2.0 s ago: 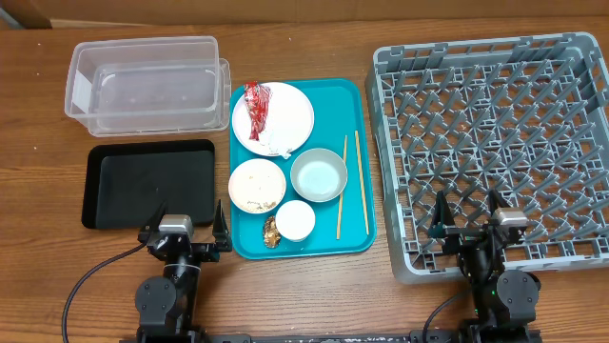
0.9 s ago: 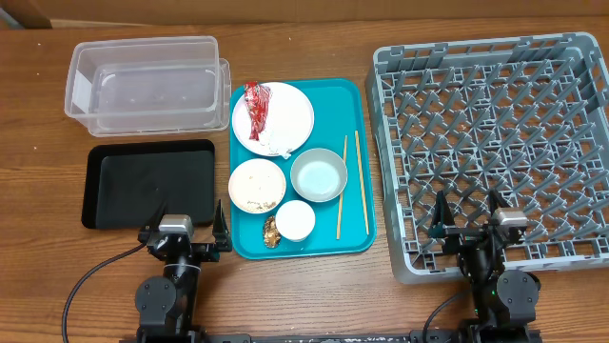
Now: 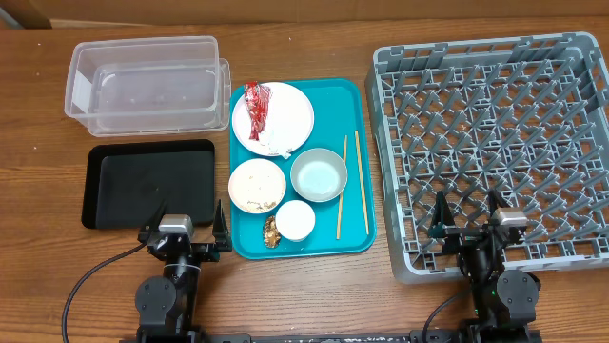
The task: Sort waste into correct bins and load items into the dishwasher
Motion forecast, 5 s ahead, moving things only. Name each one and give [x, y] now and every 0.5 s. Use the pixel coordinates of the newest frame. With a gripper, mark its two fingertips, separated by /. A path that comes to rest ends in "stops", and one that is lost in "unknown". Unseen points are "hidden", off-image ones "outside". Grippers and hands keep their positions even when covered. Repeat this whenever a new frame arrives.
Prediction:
robot's left gripper: [169, 202]/[219, 202] [169, 203]/[219, 203] [163, 200]/[216, 200] [171, 190]/[223, 187] [183, 146]/[232, 142] [251, 127]/[294, 132] [265, 138]/[299, 142] [278, 145]/[284, 146] [281, 119]/[281, 119] [276, 94]/[276, 94] [258, 80]/[258, 80]
robot's right gripper: [441, 194]/[491, 193] [439, 195]/[489, 194] [451, 187]/[501, 190] [451, 184]/[504, 193] [443, 180]/[496, 190] stops

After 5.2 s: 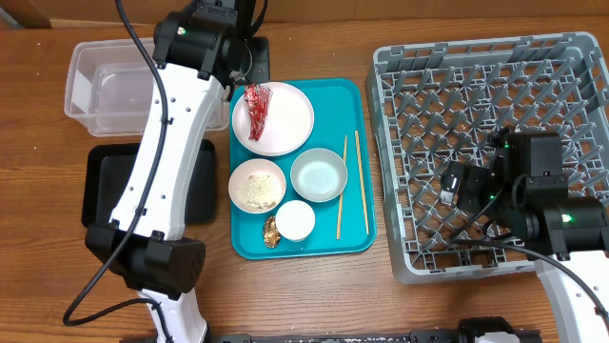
red foil wrapper: [257, 109] [257, 109] [257, 109] [257, 109] [257, 109] [257, 109] [257, 109] [256, 110] hidden hidden [177, 90]
robot's left gripper: [244, 68]/[244, 68] [187, 47]/[188, 47] [174, 79]/[174, 79] [167, 81]/[197, 70] [231, 66]/[264, 62] [242, 111]/[271, 109] [249, 129]/[267, 129] [258, 129]/[258, 129] [257, 111]/[257, 111] [190, 61]/[190, 61] [164, 98]/[177, 94]

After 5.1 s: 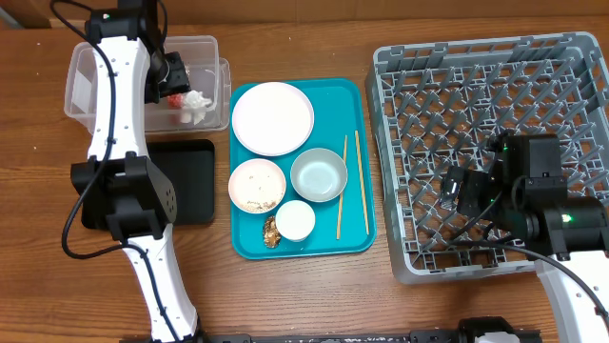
white cup: [295, 220] [295, 220] [295, 220] [295, 220] [295, 220] [298, 222] [341, 142] [375, 111] [392, 126] [405, 137] [404, 137]
robot's left gripper: [158, 101]/[184, 93] [139, 107]/[173, 96] [150, 135]/[189, 125] [198, 168]/[238, 164] [263, 214]/[293, 219] [283, 223]/[283, 223] [326, 135]/[327, 135] [364, 115]/[364, 115] [390, 137]/[390, 137] stops
robot's right gripper: [445, 189]/[498, 199] [445, 189]/[498, 199] [445, 190]/[498, 200] [445, 190]/[498, 200] [445, 190]/[498, 200] [446, 190]/[499, 200] [478, 140]/[525, 163] [397, 155]/[420, 139] [396, 152]/[411, 122] [397, 156]/[406, 128] [399, 152]/[405, 132]

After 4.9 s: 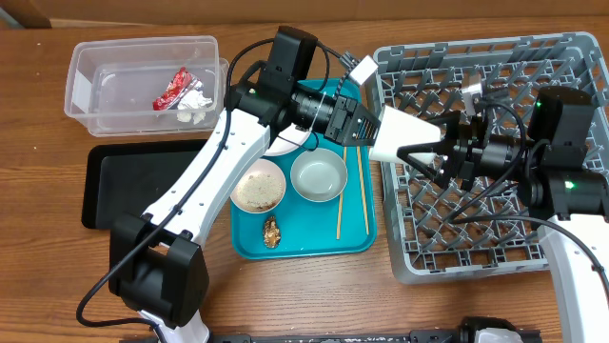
white cup: [404, 136] [403, 141] [441, 150] [557, 139] [564, 195] [557, 206] stops
robot's left gripper: [394, 137]/[394, 137] [378, 134]/[392, 133] [254, 135]/[283, 128] [212, 113]/[250, 110] [210, 115]/[249, 112] [210, 115]/[249, 112] [209, 116]/[250, 113] [191, 131]/[238, 127] [182, 137]/[229, 133] [171, 141]/[220, 136] [171, 141]/[220, 136]
robot's right gripper: [399, 152]/[405, 131] [399, 155]/[409, 141] [440, 157]/[469, 159] [550, 157]/[584, 178] [565, 188]/[592, 213] [551, 195]/[577, 218] [544, 189]/[584, 225] [545, 142]/[586, 179] [399, 118]/[445, 122] [336, 161]/[368, 159] [345, 181]/[358, 181]

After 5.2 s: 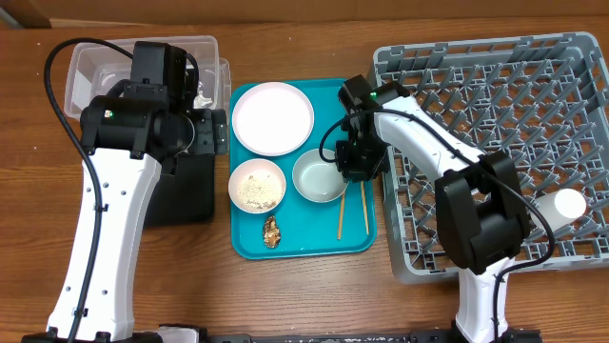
pale gray bowl: [321, 175] [327, 166] [360, 104] hidden hidden [590, 92] [568, 96] hidden hidden hidden hidden
wooden chopstick: [344, 187] [351, 188] stops
robot's left gripper: [171, 141]/[220, 136] [171, 141]/[220, 136] [171, 140]/[220, 135] [170, 136]/[221, 132] [167, 134]/[219, 129] [166, 134]/[218, 129] [166, 134]/[218, 129] [166, 134]/[218, 129] [165, 135]/[220, 130] [181, 145]/[234, 141] [232, 214]/[280, 218]
robot's right gripper: [349, 182]/[355, 182] [352, 183]/[352, 183] [399, 104]/[399, 104] [559, 27]/[559, 27] outside [605, 109]/[605, 109] [566, 118]/[566, 118] [532, 137]/[557, 140] [498, 114]/[553, 131] [448, 139]/[494, 157] [446, 139]/[492, 156]

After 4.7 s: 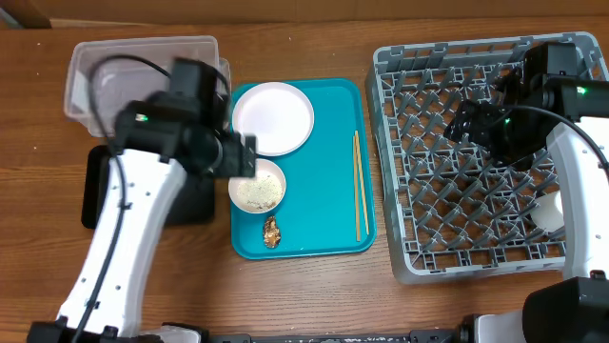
robot's left gripper: [204, 169]/[254, 168] [243, 227]/[289, 230] [250, 236]/[289, 237] [253, 241]/[281, 241] [255, 239]/[279, 240] [254, 240]/[280, 240] [254, 240]/[279, 240] [261, 240]/[270, 240] [262, 228]/[269, 228] [245, 205]/[251, 205] [166, 191]/[170, 189]

